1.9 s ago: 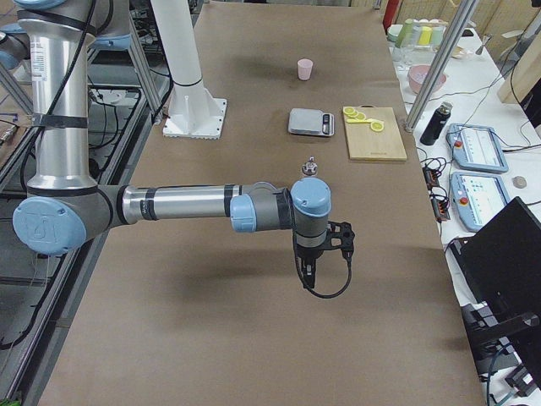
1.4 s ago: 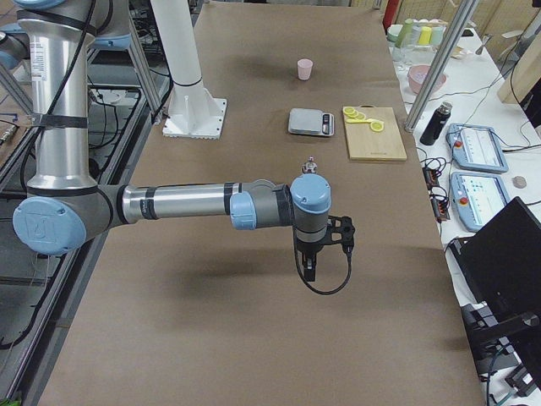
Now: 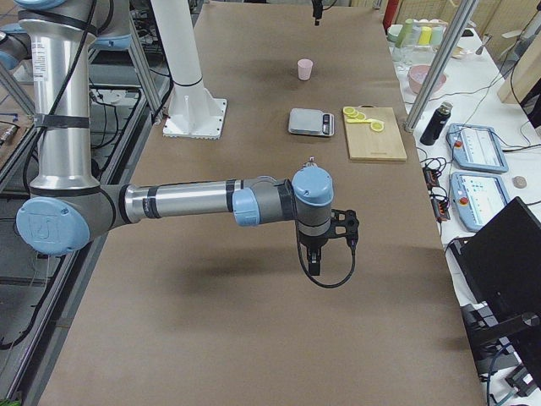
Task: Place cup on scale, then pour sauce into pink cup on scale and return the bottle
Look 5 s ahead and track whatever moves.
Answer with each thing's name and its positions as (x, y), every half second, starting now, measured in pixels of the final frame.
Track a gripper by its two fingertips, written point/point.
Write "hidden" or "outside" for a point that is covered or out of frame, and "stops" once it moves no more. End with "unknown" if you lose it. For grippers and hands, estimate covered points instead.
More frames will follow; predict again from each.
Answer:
clear glass sauce bottle with metal spout: (307, 180) (307, 180) (307, 180) (307, 180) (307, 180) (307, 180) (307, 180) (307, 180) (307, 180) (312, 175) (316, 171)
robot's left gripper: (313, 22)/(315, 30) (309, 38)/(312, 46) (307, 50)/(310, 58) (306, 54)/(309, 61) (307, 58)/(309, 65) (307, 61)/(309, 67) (306, 61)/(307, 67) (303, 61)/(305, 67) (301, 65)/(302, 69) (302, 67)/(302, 67) (303, 63)/(303, 63)
robot's right gripper: (314, 241)/(314, 270) (310, 198)/(306, 225) (289, 158)/(283, 180) (285, 155)/(282, 176) (293, 164)/(294, 184) (300, 164)/(303, 183) (302, 170)/(306, 188) (304, 174)/(308, 191) (306, 177)/(310, 193) (311, 172)/(314, 183) (314, 168)/(318, 179)

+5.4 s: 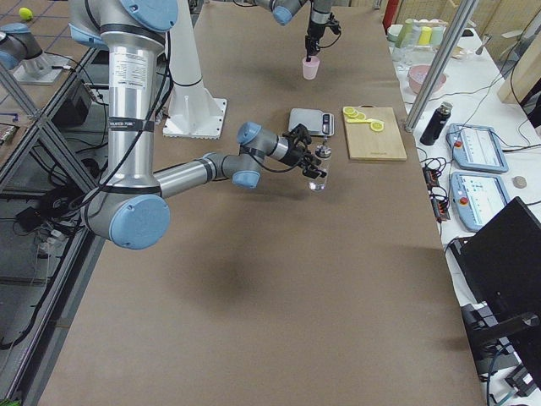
pink cup: (310, 68) (314, 83) (317, 98) (317, 104) (316, 108) stops
clear glass sauce bottle with metal spout: (320, 167) (332, 159) (344, 150) (345, 144) (343, 140) (340, 135) (333, 131) (325, 128) stops
robot's left gripper: (307, 65)/(307, 65) (311, 80)/(312, 80) (313, 95)/(313, 95) (311, 106)/(311, 106) (310, 108)/(310, 109) (309, 98)/(316, 105) (307, 82)/(315, 90) (314, 64)/(321, 72) (323, 41)/(326, 49) (324, 21)/(325, 30) (319, 4)/(318, 13)
robot's right gripper: (321, 164)/(326, 175) (333, 155)/(340, 162) (343, 149)/(351, 155) (345, 141)/(353, 143) (341, 138)/(348, 138) (339, 137)/(347, 138) (332, 134)/(339, 132) (324, 133)/(331, 127) stops

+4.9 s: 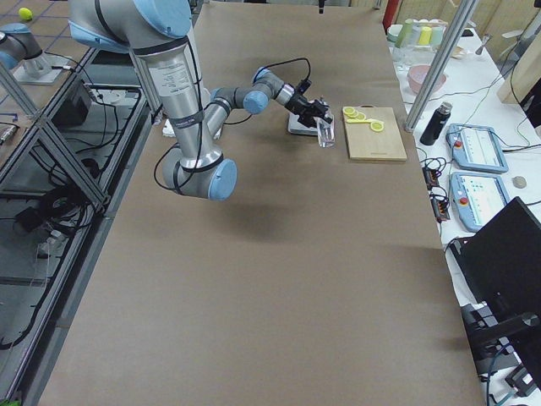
clear glass sauce bottle with metal spout: (325, 124) (326, 124) (327, 124) (326, 124) (326, 124) (326, 123) (326, 122) (327, 122) (331, 124) (336, 127) (334, 136)
robot's left gripper: (320, 7)/(319, 16) (315, 1)/(312, 9) (306, 4)/(303, 11) stops
robot's right gripper: (323, 131)/(331, 124) (325, 133)/(333, 126) (327, 128)/(335, 120) (326, 127)/(333, 117) (326, 128)/(333, 117) (327, 130)/(334, 118) (327, 129)/(334, 116) (328, 127)/(334, 114) (328, 126)/(335, 116) (334, 128)/(342, 120) (335, 135)/(343, 131)

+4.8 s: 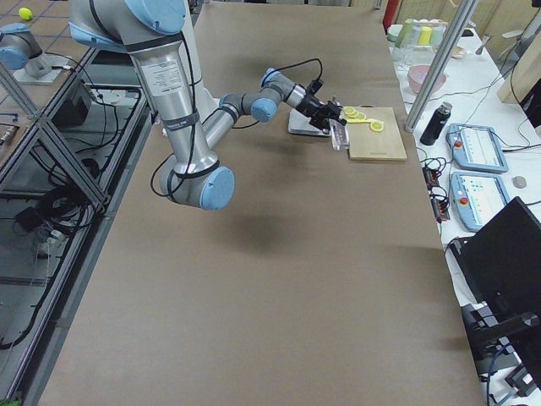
clear glass sauce bottle with metal spout: (338, 128) (330, 144) (324, 162) (322, 183) (321, 197) (321, 203) (320, 207) (319, 209) (318, 212) (318, 215) (317, 217)
robot's right gripper: (337, 132)/(346, 125) (330, 145)/(338, 143) (323, 163)/(330, 168) (321, 185)/(326, 194) (322, 198)/(325, 209) (324, 201)/(326, 215) (322, 202)/(324, 216) (320, 205)/(322, 220) (320, 210)/(322, 224) stops

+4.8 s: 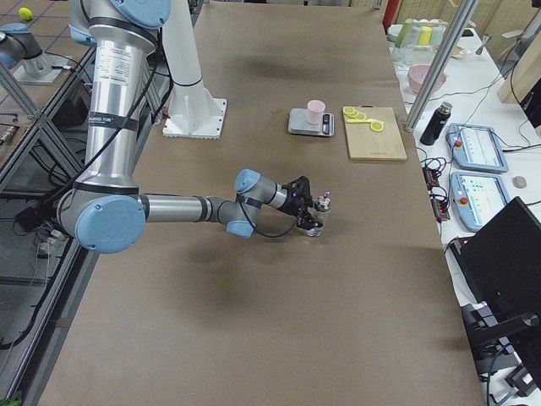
robot's right gripper: (320, 211)/(322, 225) (320, 212)/(322, 227) (319, 207)/(321, 228) (317, 203)/(319, 224) (309, 209)/(312, 231) (303, 211)/(305, 233) (290, 204)/(292, 227) (277, 191)/(279, 215) (279, 173)/(279, 196) (306, 159)/(304, 182) (333, 163)/(329, 186)

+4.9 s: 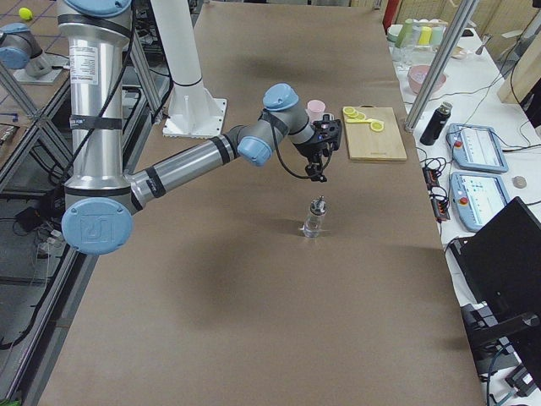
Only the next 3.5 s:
robot's right gripper: (329, 159)/(325, 182) (350, 190)/(340, 215) (351, 241)/(340, 269) (333, 264)/(325, 293) (326, 250)/(320, 278) (318, 243)/(314, 270) (300, 259)/(296, 288) (301, 261)/(297, 290)

